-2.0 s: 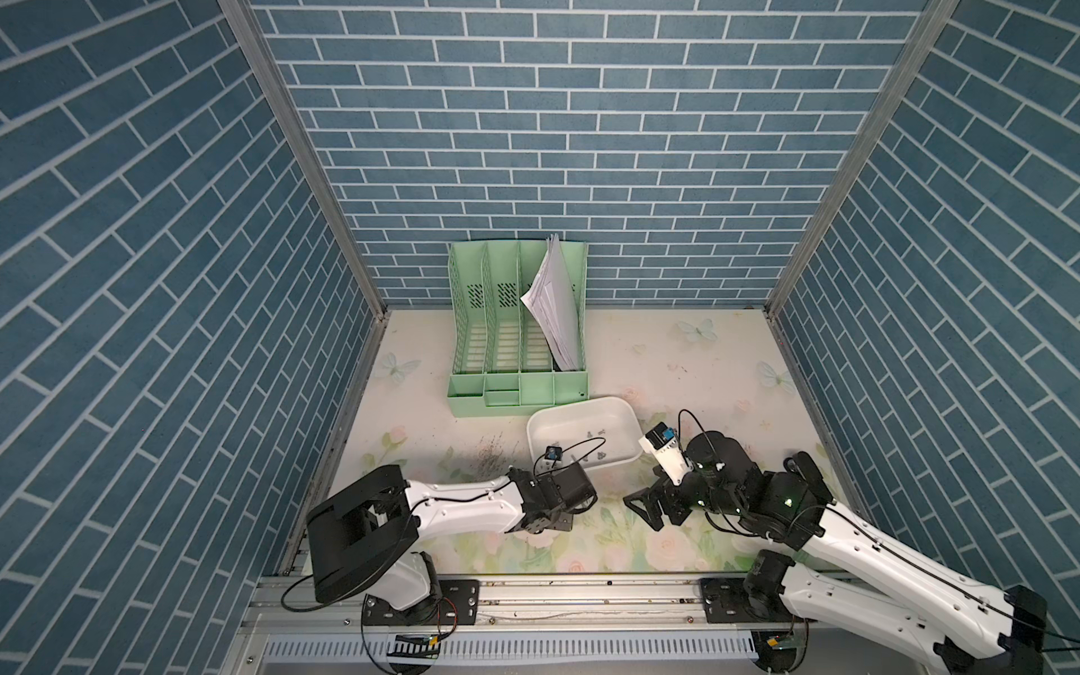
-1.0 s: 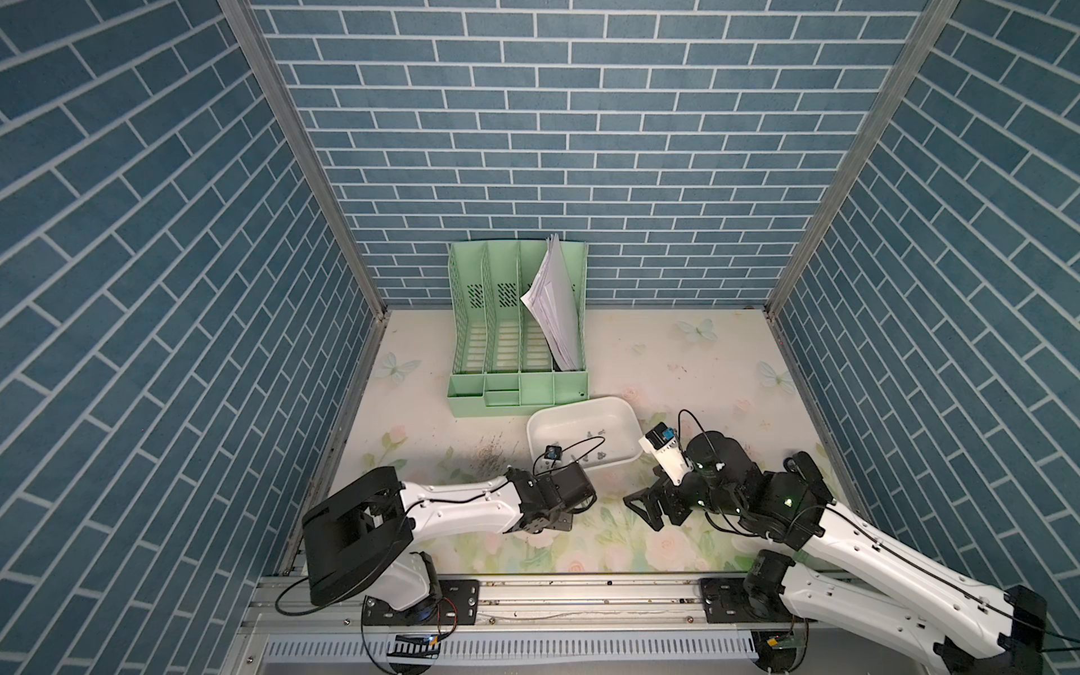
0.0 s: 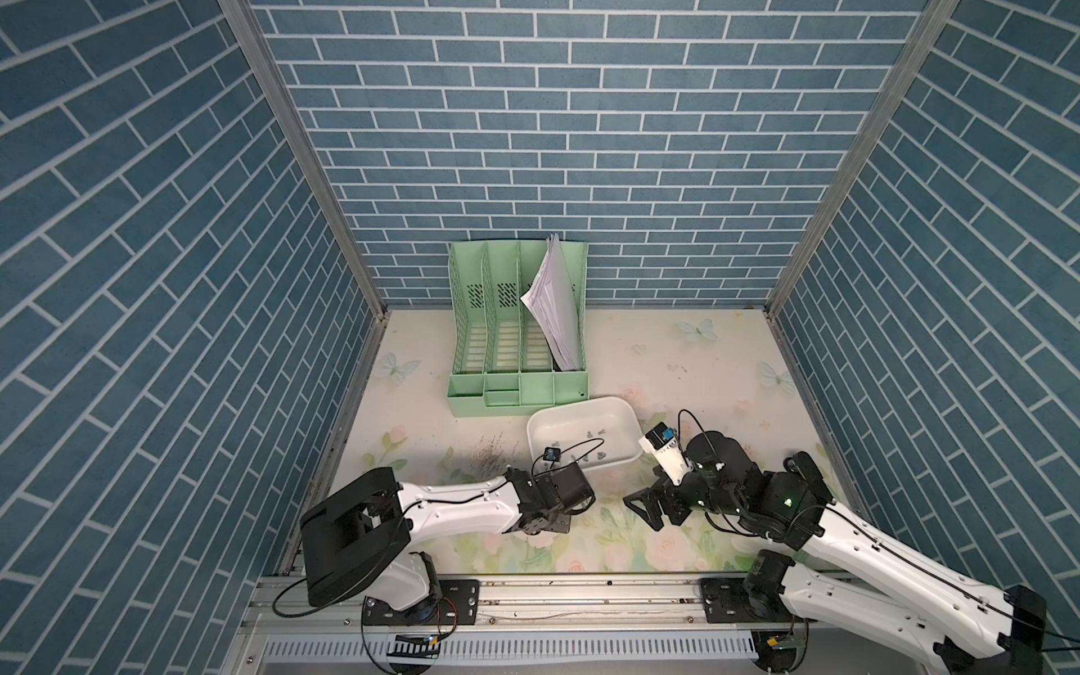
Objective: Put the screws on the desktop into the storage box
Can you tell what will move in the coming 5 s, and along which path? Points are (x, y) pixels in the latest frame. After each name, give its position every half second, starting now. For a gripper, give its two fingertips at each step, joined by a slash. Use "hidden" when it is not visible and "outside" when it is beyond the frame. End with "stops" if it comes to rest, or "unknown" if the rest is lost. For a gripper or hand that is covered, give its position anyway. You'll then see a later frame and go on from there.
robot's left gripper: (547, 511)/(557, 513) (548, 516)/(557, 518) (550, 514)/(557, 515) (551, 515)/(556, 516) (570, 496)/(575, 497) (564, 454)/(568, 455) (551, 436)/(580, 440) (535, 440)/(578, 446) (516, 469)/(555, 473) (505, 497)/(542, 498) (506, 498)/(542, 498)
robot's right gripper: (625, 500)/(654, 472) (625, 500)/(654, 472) (625, 500)/(654, 472) (625, 500)/(654, 472) (627, 496)/(657, 469) (628, 494)/(659, 467) (629, 491)/(660, 466) (629, 489)/(663, 467) (609, 506)/(641, 483) (592, 510)/(618, 491) (583, 509)/(600, 496)

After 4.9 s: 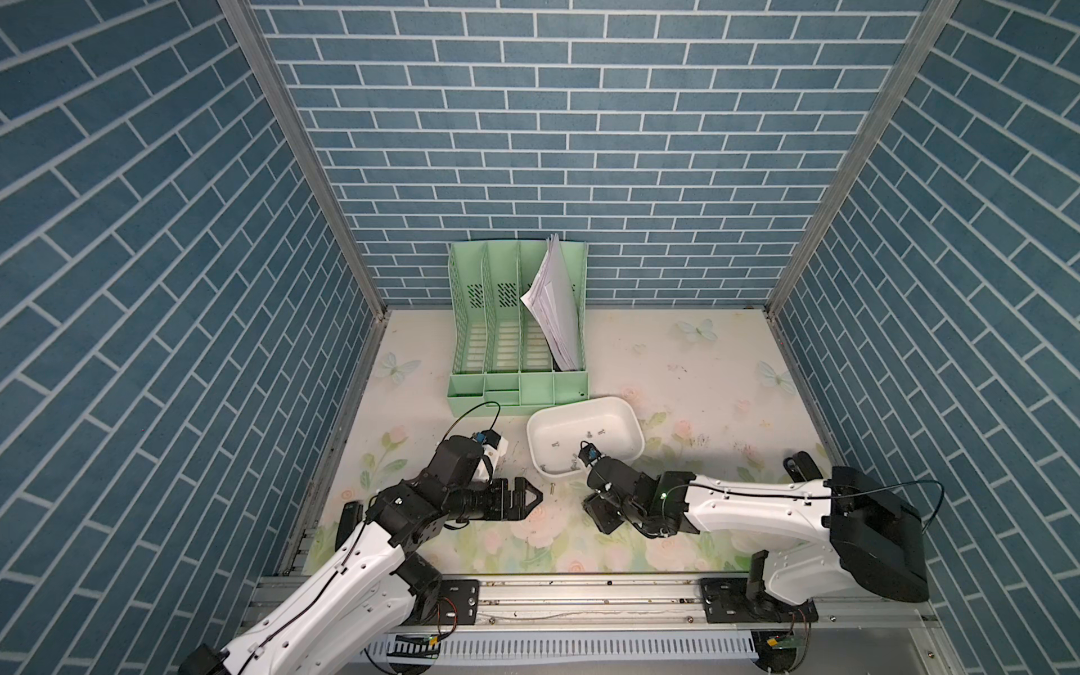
robot's right gripper: (584, 509)/(602, 495) (578, 514)/(591, 503) (576, 514)/(586, 505) (577, 511)/(584, 505) (580, 508)/(584, 504) (587, 491)/(591, 487) (599, 454)/(603, 452) (587, 441)/(612, 426) (617, 433)/(645, 422) (632, 427)/(643, 424) (637, 426)/(640, 425)

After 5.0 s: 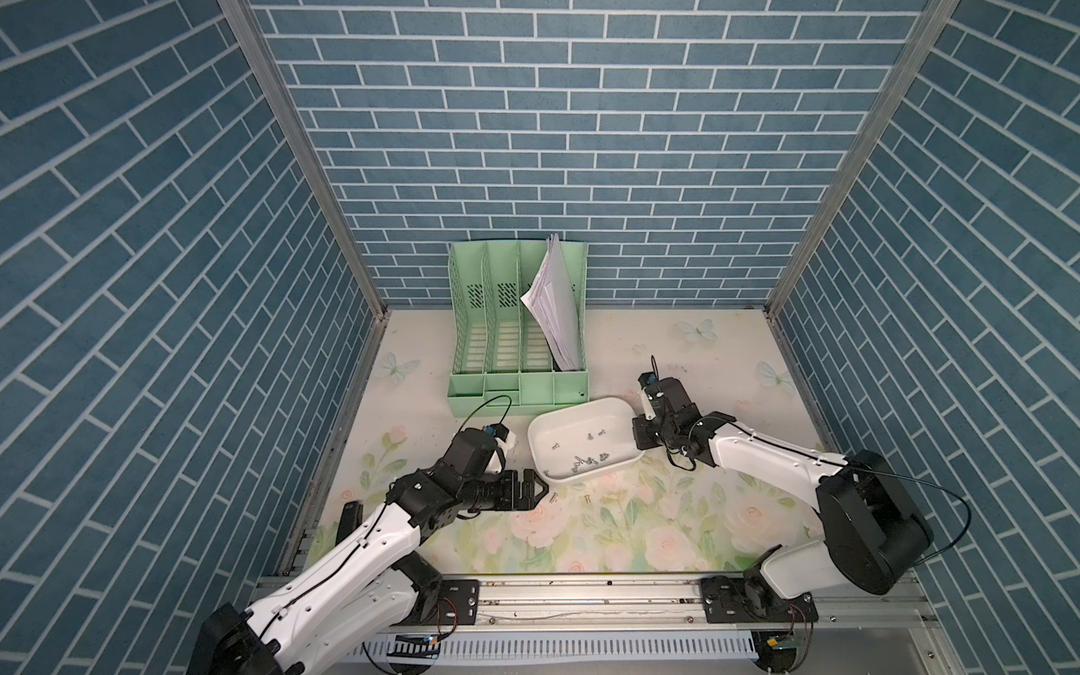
white storage box: (586, 439) (604, 432) (613, 430) stops
small metal screw: (579, 461) (596, 452) stops
robot's left gripper: (511, 491)/(548, 490) (511, 493)/(549, 492) (517, 506)/(555, 509) (521, 516)/(546, 519) (523, 518)/(539, 520) (525, 520)/(535, 522) (528, 520)/(535, 522) (529, 520)/(535, 521) (530, 520)/(533, 521) (534, 516)/(537, 517) (563, 478)/(566, 479)
robot's right gripper: (637, 426)/(640, 425) (657, 427)/(660, 427) (658, 424)/(685, 424) (667, 420)/(698, 420) (669, 423)/(700, 423) (672, 422)/(704, 422) (666, 431)/(700, 429) (652, 461)/(685, 452) (651, 483)/(679, 471) stops

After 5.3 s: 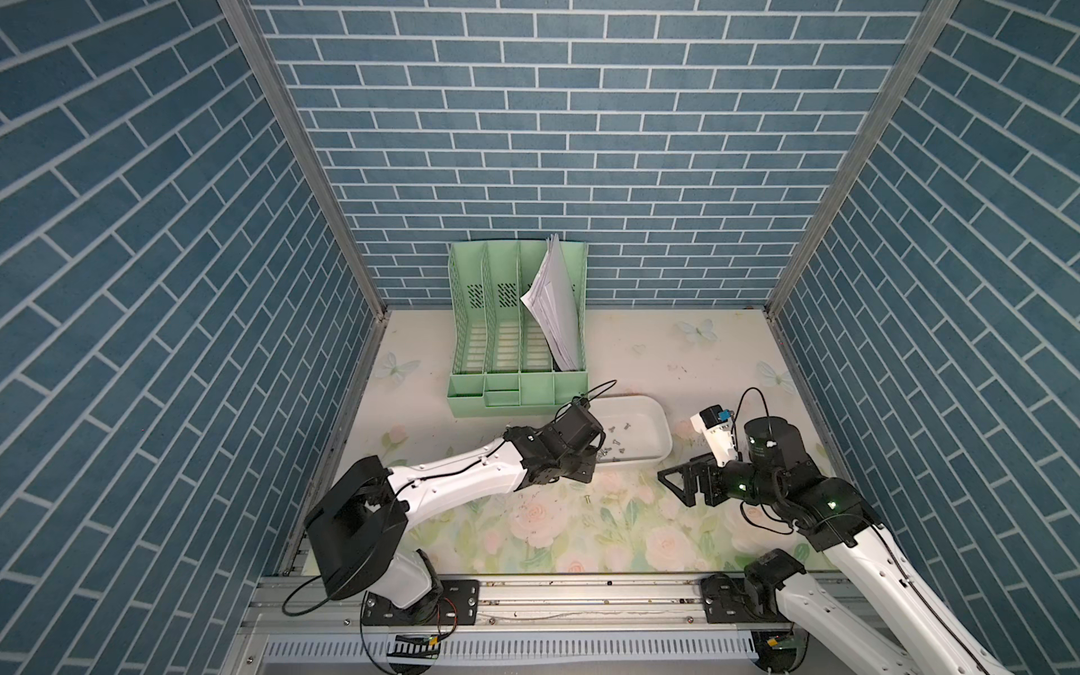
robot's left gripper: (582, 457)/(585, 458) (594, 439)/(597, 440) (575, 432)/(615, 443) (551, 430)/(592, 439) (507, 466)/(546, 471) (501, 481)/(539, 483) stops
robot's right gripper: (659, 475)/(690, 462) (660, 473)/(693, 461) (663, 470)/(697, 458) (650, 463)/(684, 453) (602, 487)/(634, 471) (582, 491)/(604, 479) (578, 494)/(594, 486) (580, 502)/(593, 495) stops

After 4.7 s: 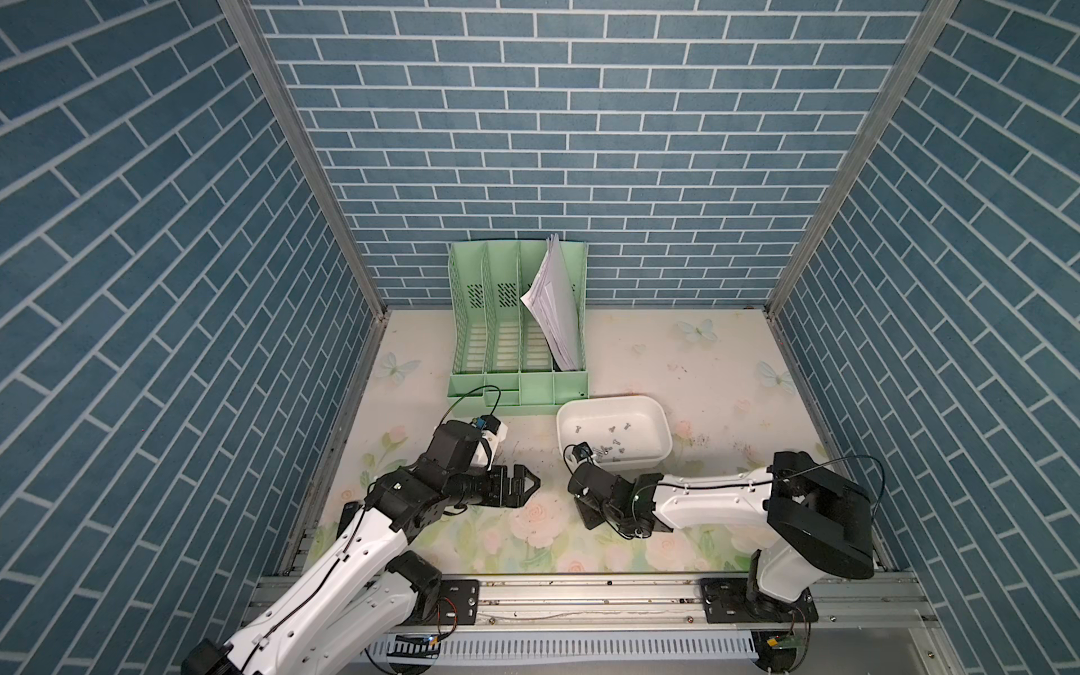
robot's left gripper: (502, 481)/(539, 483) (502, 482)/(539, 484) (503, 480)/(540, 483) (503, 479)/(541, 481) (504, 477)/(541, 480) (503, 460)/(542, 461) (494, 418)/(535, 416) (462, 377)/(505, 374) (438, 382)/(481, 376) (419, 395)/(463, 389) (416, 402)/(459, 399)
robot's right gripper: (583, 498)/(588, 496) (590, 496)/(594, 493) (611, 457)/(616, 455) (618, 423)/(622, 422) (614, 424)/(627, 418) (619, 409)/(660, 397) (675, 390)/(720, 388) (712, 384)/(755, 390) (716, 390)/(758, 394) (712, 392)/(754, 393) (706, 396)/(747, 393)

